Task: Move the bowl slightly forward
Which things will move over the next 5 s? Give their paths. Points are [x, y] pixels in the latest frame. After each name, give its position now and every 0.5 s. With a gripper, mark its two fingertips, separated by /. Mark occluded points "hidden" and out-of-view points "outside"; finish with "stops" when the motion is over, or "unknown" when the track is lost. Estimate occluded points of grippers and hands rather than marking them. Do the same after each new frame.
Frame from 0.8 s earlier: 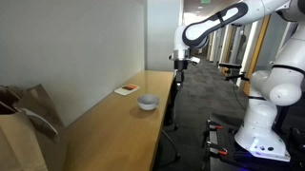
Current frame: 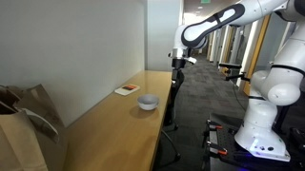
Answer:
gray bowl: [148, 102] [148, 102] [148, 102] [147, 102] [147, 102] [144, 102] [139, 102] [134, 102] [129, 105] stops
gripper: [176, 86]/[174, 87] [170, 88]/[165, 90] [162, 95]/[156, 95] [158, 100]/[153, 101] [155, 100]/[153, 100] [151, 98]/[150, 98] [145, 98]/[145, 98] [141, 97]/[140, 97] [137, 99]/[137, 99] [138, 93]/[134, 95] [143, 80]/[137, 83]

